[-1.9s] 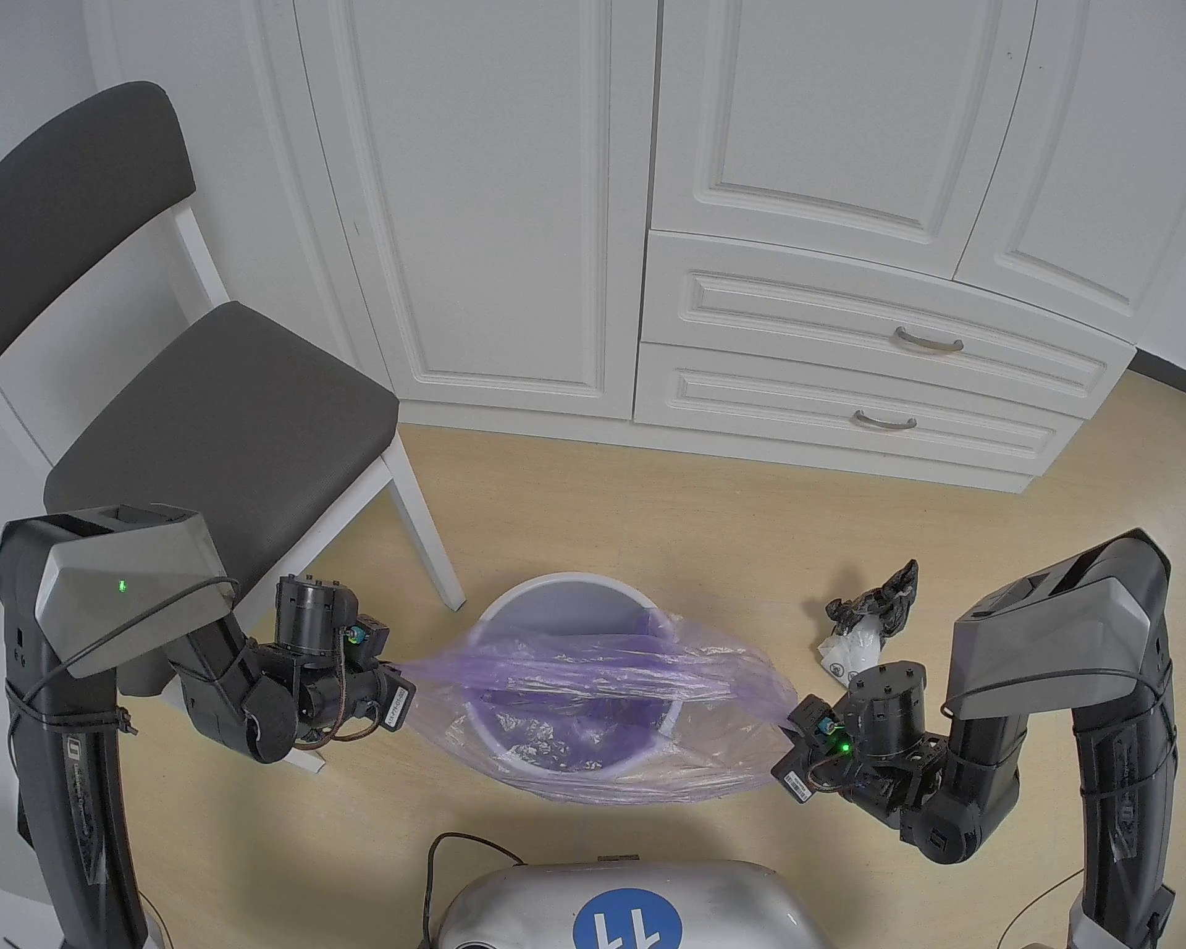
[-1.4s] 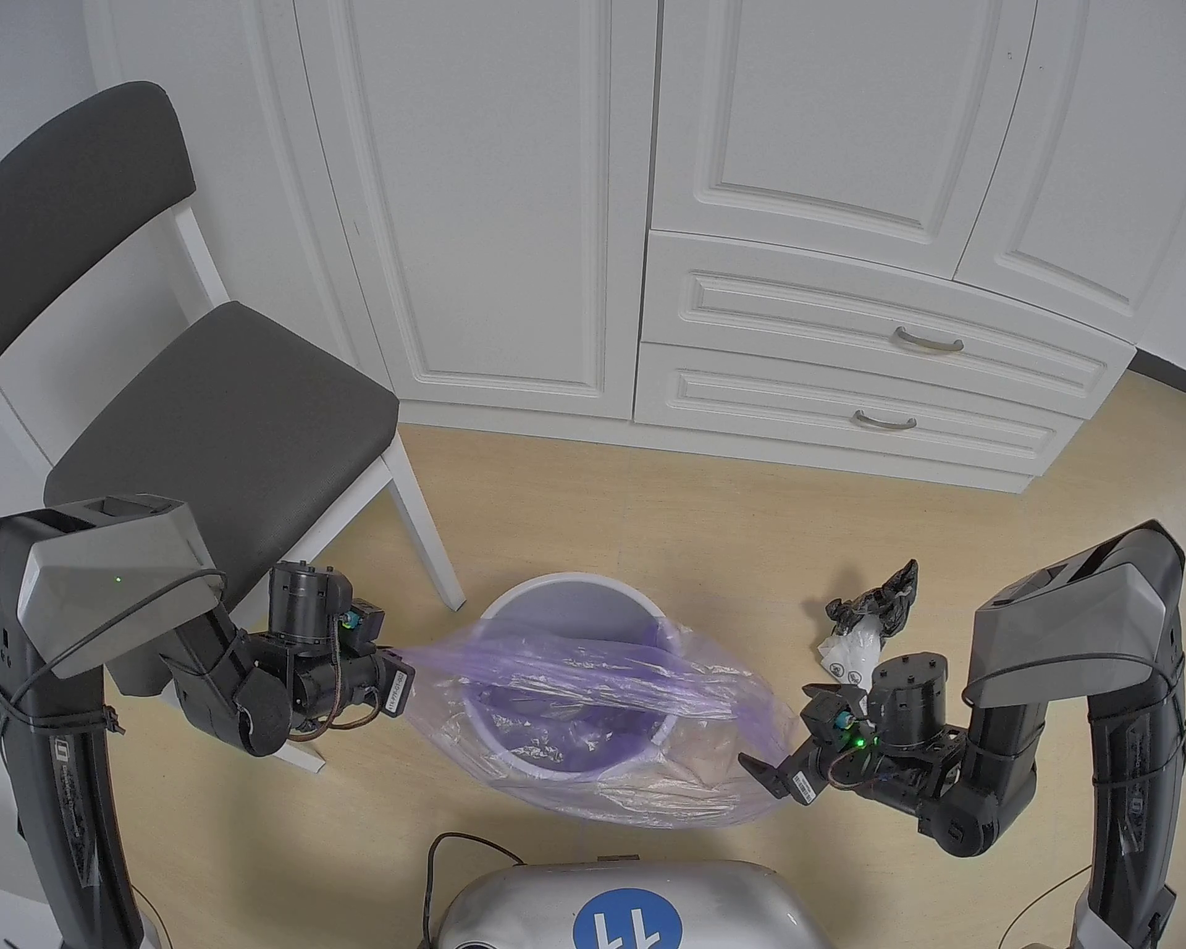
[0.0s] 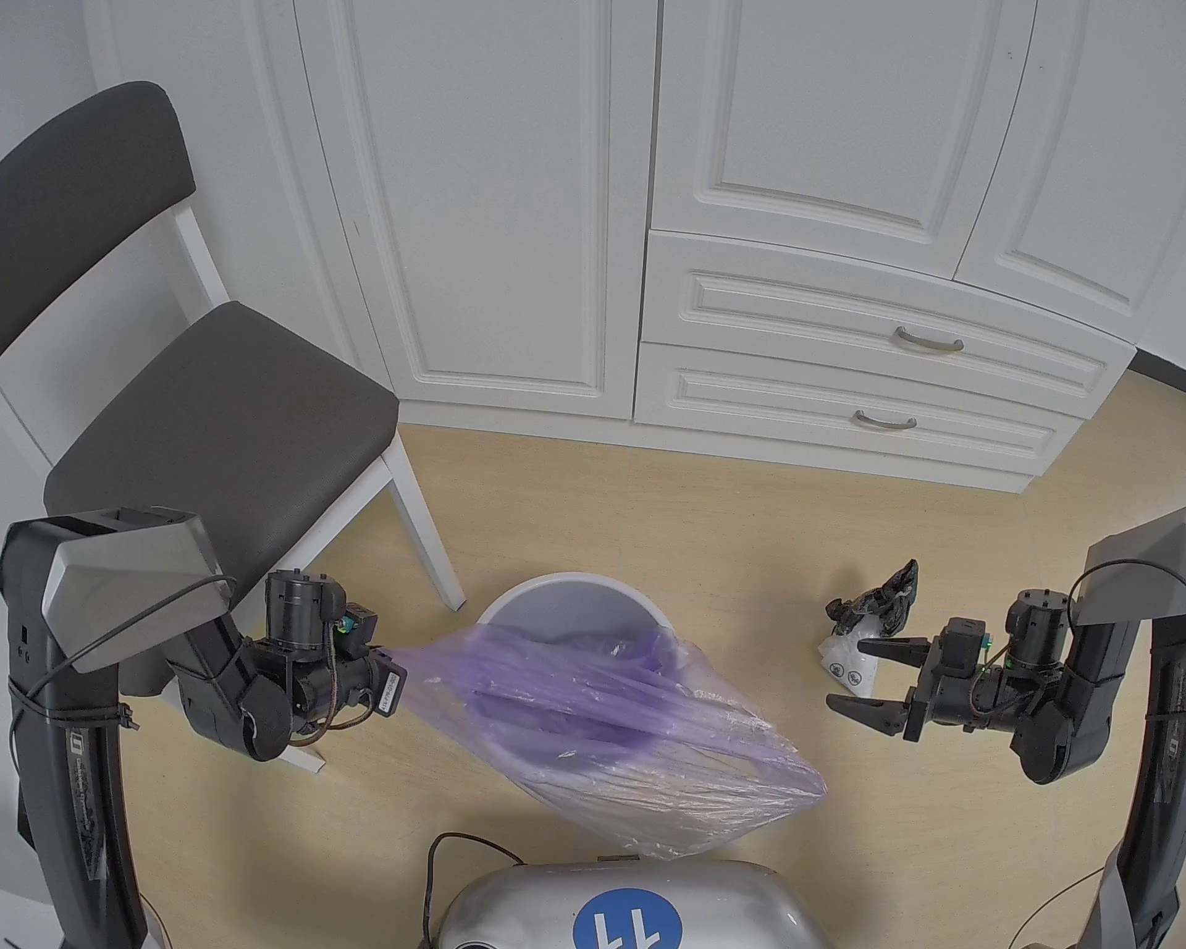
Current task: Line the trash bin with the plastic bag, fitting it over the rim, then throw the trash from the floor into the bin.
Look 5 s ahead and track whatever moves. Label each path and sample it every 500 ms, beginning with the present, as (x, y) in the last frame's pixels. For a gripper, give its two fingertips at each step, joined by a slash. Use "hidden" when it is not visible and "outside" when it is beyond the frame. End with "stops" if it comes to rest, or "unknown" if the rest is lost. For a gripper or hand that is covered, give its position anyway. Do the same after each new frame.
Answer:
translucent purple plastic bag: (612, 734) (615, 733) (613, 732) (610, 733) (607, 734) (605, 735) (604, 736) (595, 734) (569, 695) (571, 670) (577, 659)
robot's left gripper: (384, 652)/(388, 654) (402, 645)/(406, 647) (409, 649)/(413, 651) (368, 631)/(439, 673) (360, 609)/(435, 662) (301, 531)/(389, 597) (207, 440)/(302, 499) (186, 433)/(280, 487) (188, 436)/(281, 490) (192, 439)/(286, 494) (195, 442)/(288, 497)
robot's right gripper: (832, 704)/(861, 652) (851, 645)/(886, 598) (746, 644)/(825, 592) (651, 708)/(725, 637) (587, 723)/(648, 637) (567, 762)/(614, 675) (560, 733)/(607, 654) (592, 663)/(597, 656) (584, 587)/(588, 584) (620, 540)/(624, 538) (658, 509)/(662, 507)

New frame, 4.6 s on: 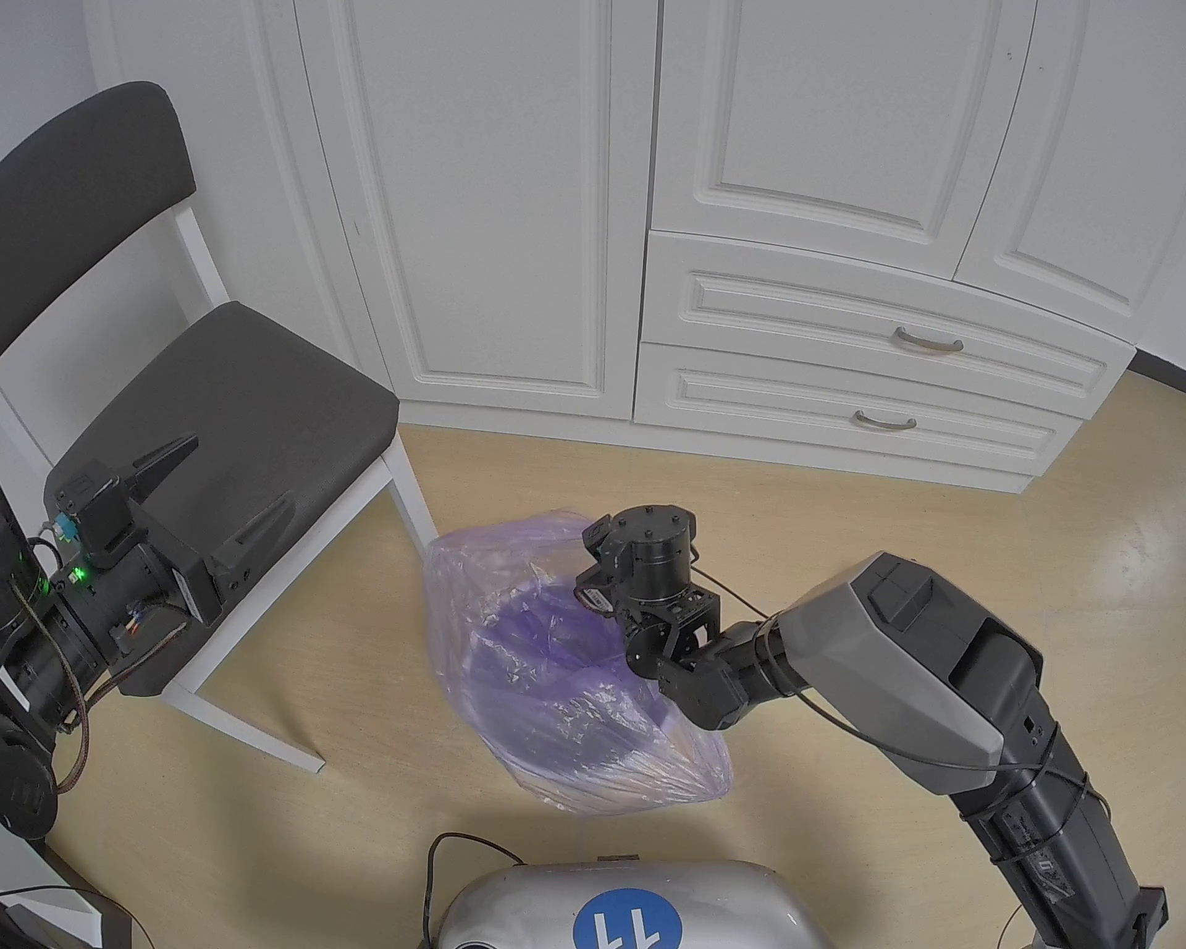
robot's left gripper: (193, 440)/(286, 494) (195, 443)/(288, 498) (200, 448)/(294, 505) (207, 451)/(301, 510) (203, 446)/(297, 504) (202, 445)/(297, 504) (205, 448)/(299, 507) (206, 449)/(300, 507) (212, 453)/(306, 513) (265, 498)/(360, 568) (292, 523)/(386, 597)
robot's right gripper: (626, 527)/(630, 524) (657, 512)/(663, 508) (632, 563)/(703, 506) (594, 658)/(663, 581) (581, 722)/(639, 647) (553, 698)/(621, 623) (638, 640)/(710, 571) (709, 611)/(777, 550) (697, 606)/(770, 546) (681, 628)/(772, 576) (673, 639)/(768, 587)

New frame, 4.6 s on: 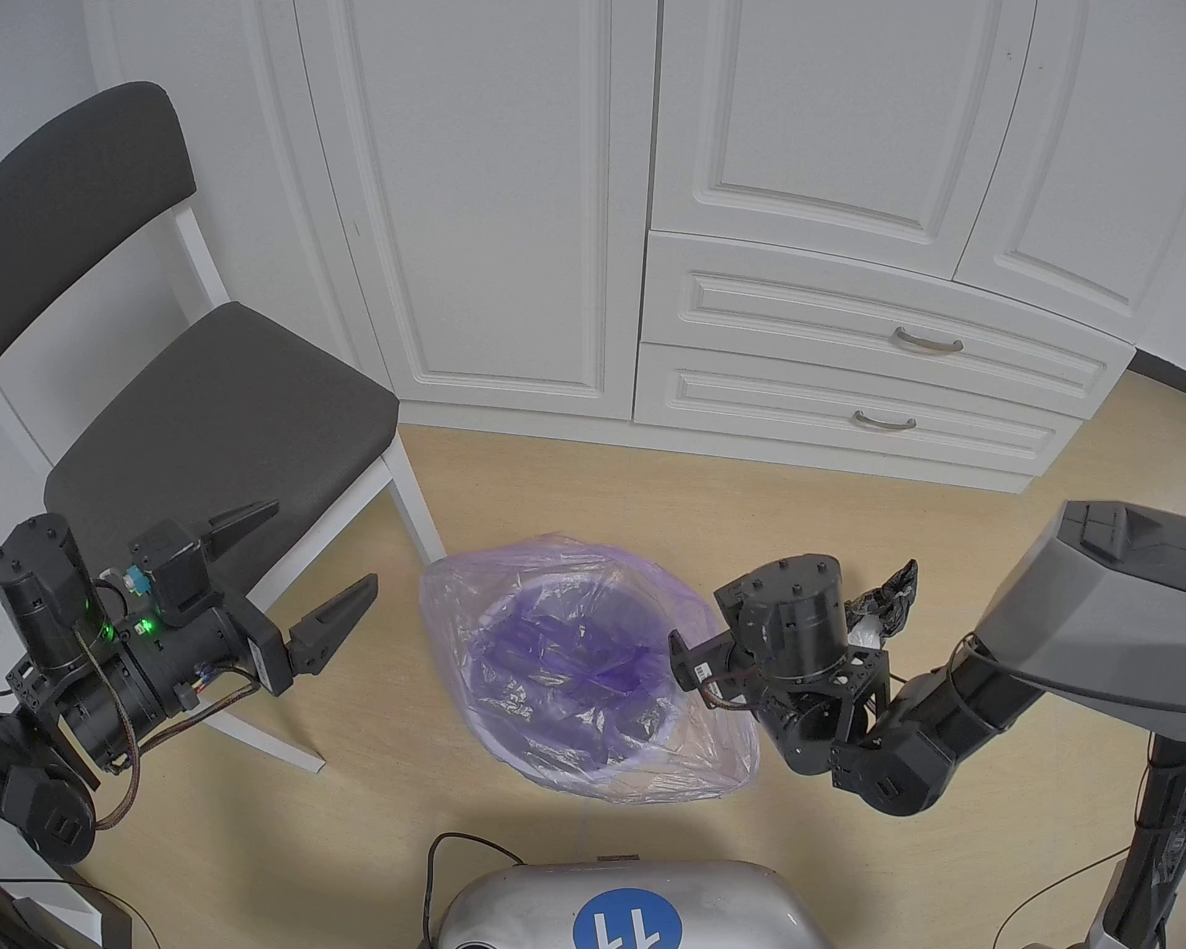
robot's left gripper: (274, 505)/(369, 577) (293, 525)/(387, 598) (311, 544)/(406, 618) (303, 541)/(403, 611) (362, 559)/(464, 629) (433, 589)/(524, 638) (407, 574)/(486, 605) (402, 566)/(480, 586) (389, 553)/(467, 571) (389, 546)/(467, 563) (400, 546)/(476, 554)
robot's right gripper: (679, 633)/(773, 583) (670, 638)/(766, 588) (657, 639)/(757, 593) (693, 636)/(796, 592) (693, 648)/(793, 602) (672, 682)/(767, 640) (669, 669)/(760, 643) (695, 625)/(782, 609) (699, 591)/(784, 583) (700, 600)/(784, 592) (713, 569)/(792, 571)

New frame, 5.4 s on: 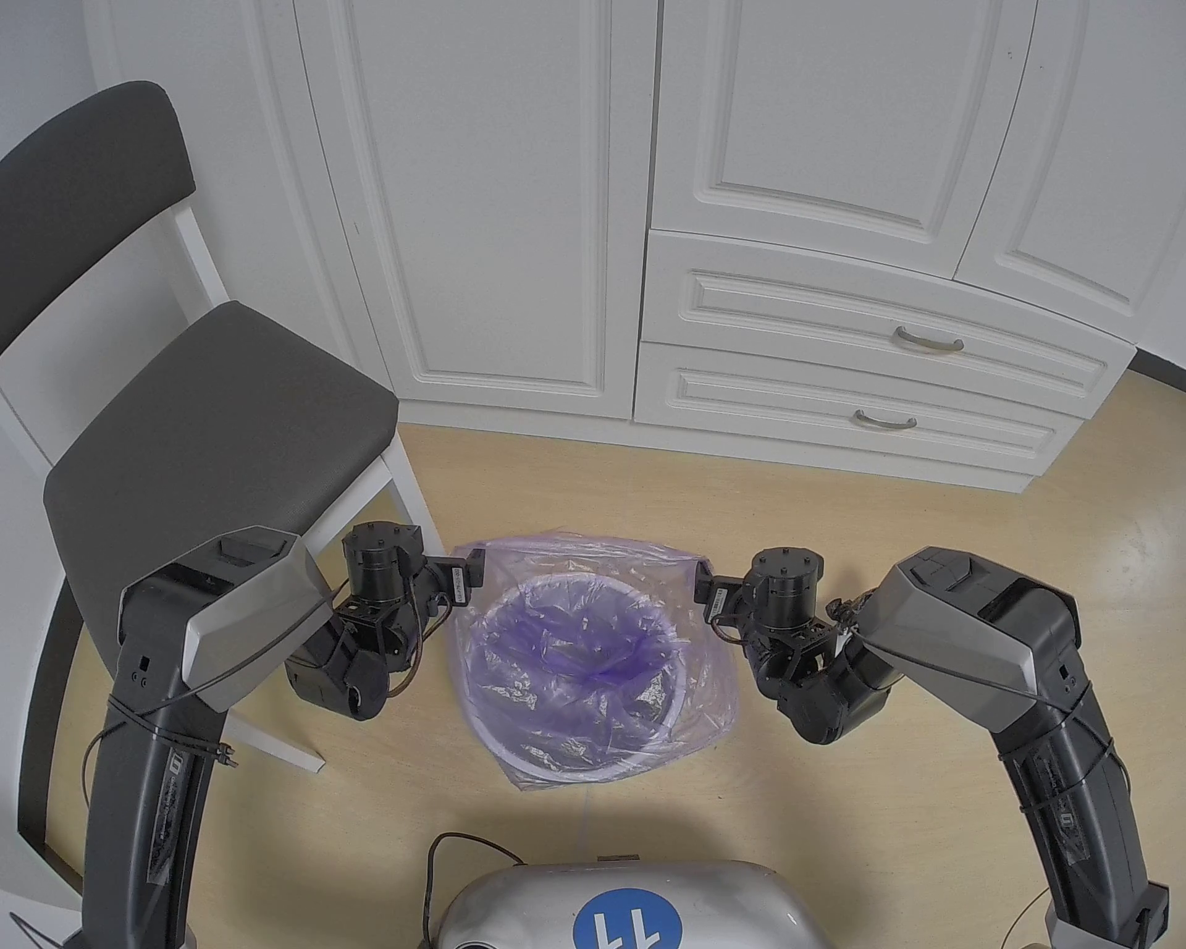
translucent purple plastic bag: (589, 656) (589, 677) (591, 673) (592, 677) (592, 682) (593, 686) (580, 683) (550, 670) (543, 655) (550, 651) (554, 649)
round white trash bin: (571, 677) (571, 677) (571, 677) (578, 680) (584, 683) (591, 686) (582, 684) (549, 674) (538, 662) (549, 654) (556, 649)
robot's left gripper: (402, 543)/(477, 546) (392, 579)/(466, 584) (381, 603)/(456, 624) (379, 634)/(453, 665) (409, 677)/(481, 713) (400, 682)/(474, 720) (378, 657)/(457, 697) (368, 614)/(451, 656) (369, 606)/(454, 649) (367, 602)/(452, 645) (364, 596)/(451, 640)
robot's right gripper: (705, 565)/(781, 574) (706, 584)/(780, 592) (694, 559)/(768, 574) (710, 548)/(792, 553) (737, 632)/(821, 610) (741, 675)/(818, 642) (703, 662)/(775, 626) (655, 629)/(727, 599) (635, 578)/(710, 560) (668, 544)/(745, 525) (659, 552)/(740, 520)

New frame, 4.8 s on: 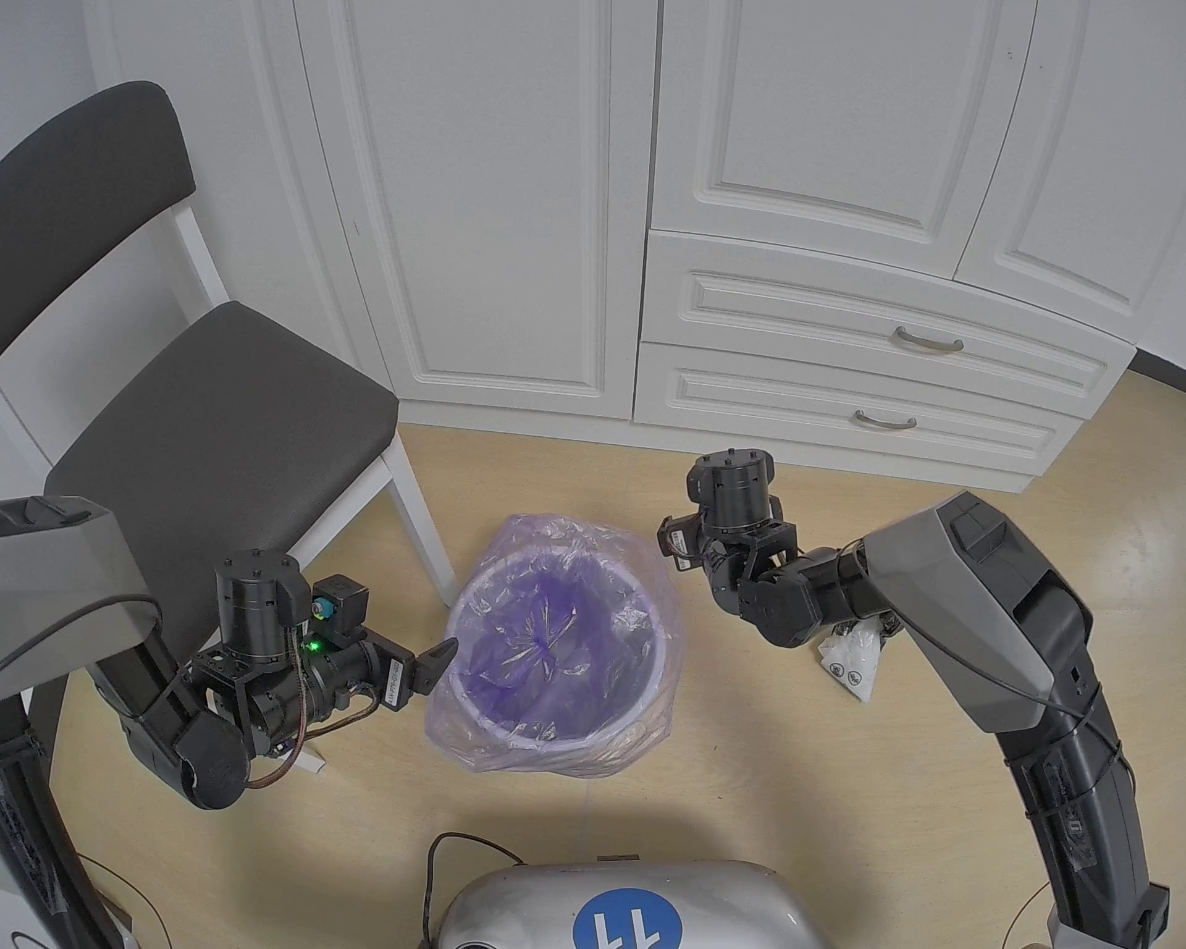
translucent purple plastic bag: (554, 649) (554, 649) (556, 649) (564, 649) (565, 654) (565, 658) (564, 660) (561, 662) (558, 663) (552, 667) (547, 673)
robot's right gripper: (673, 521)/(753, 498) (613, 589)/(694, 548) (632, 594)/(709, 554) (673, 572)/(751, 533) (681, 578)/(756, 542) (691, 591)/(763, 556) (693, 571)/(768, 535) (634, 544)/(716, 503) (627, 554)/(705, 525) (648, 560)/(724, 533) (648, 528)/(728, 502)

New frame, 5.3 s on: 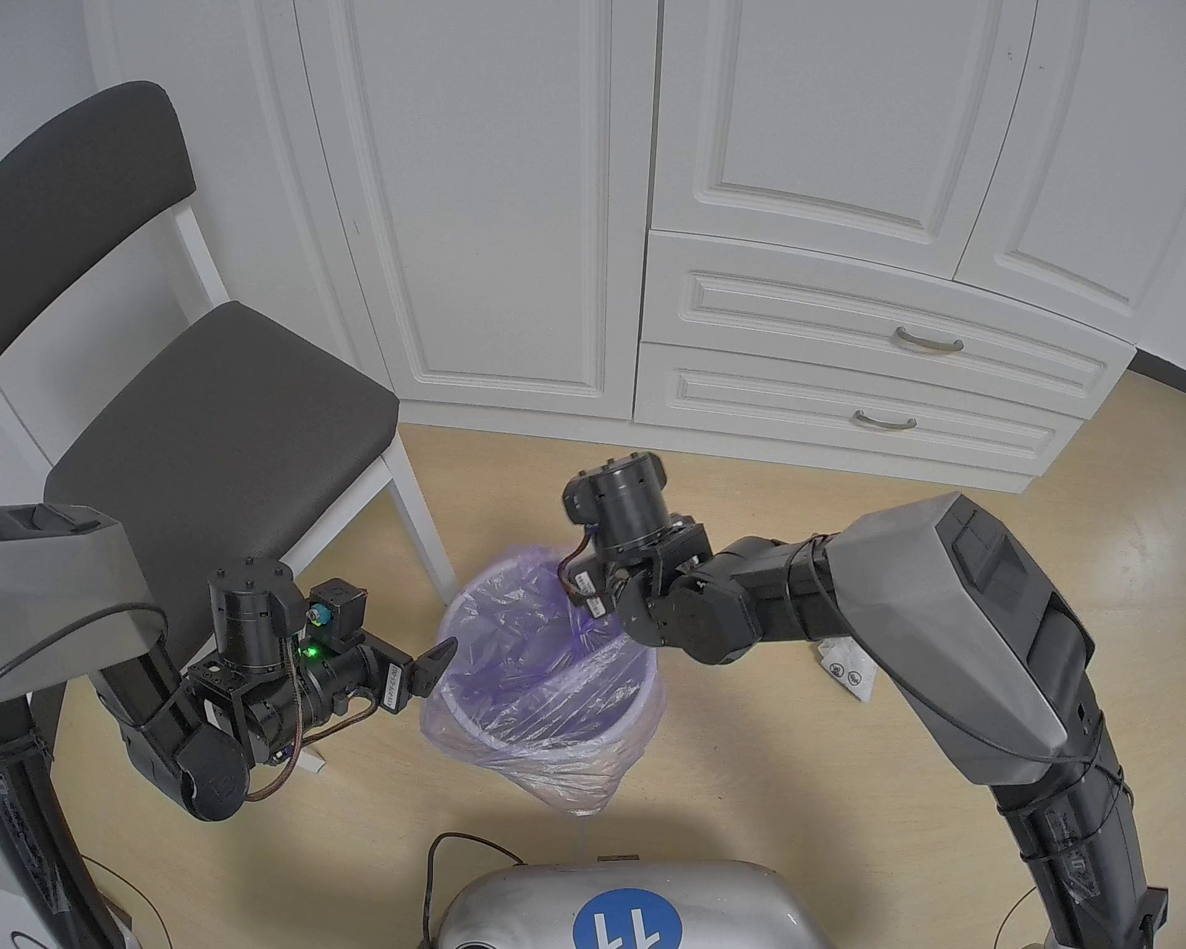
robot's left gripper: (364, 594)/(450, 640) (381, 589)/(465, 642) (383, 594)/(465, 647) (384, 597)/(465, 652) (384, 599)/(465, 653) (383, 598)/(464, 652) (381, 597)/(463, 651) (379, 600)/(461, 655) (353, 610)/(435, 651) (323, 631)/(406, 667) (317, 629)/(401, 667)
robot's right gripper: (587, 567)/(671, 525) (516, 654)/(588, 591) (544, 670)/(604, 607) (546, 697)/(602, 635) (549, 711)/(598, 653) (586, 706)/(589, 702) (599, 739)/(602, 735) (600, 790)/(603, 786) (599, 794)/(601, 790) (581, 722)/(601, 690) (531, 743)/(587, 667)

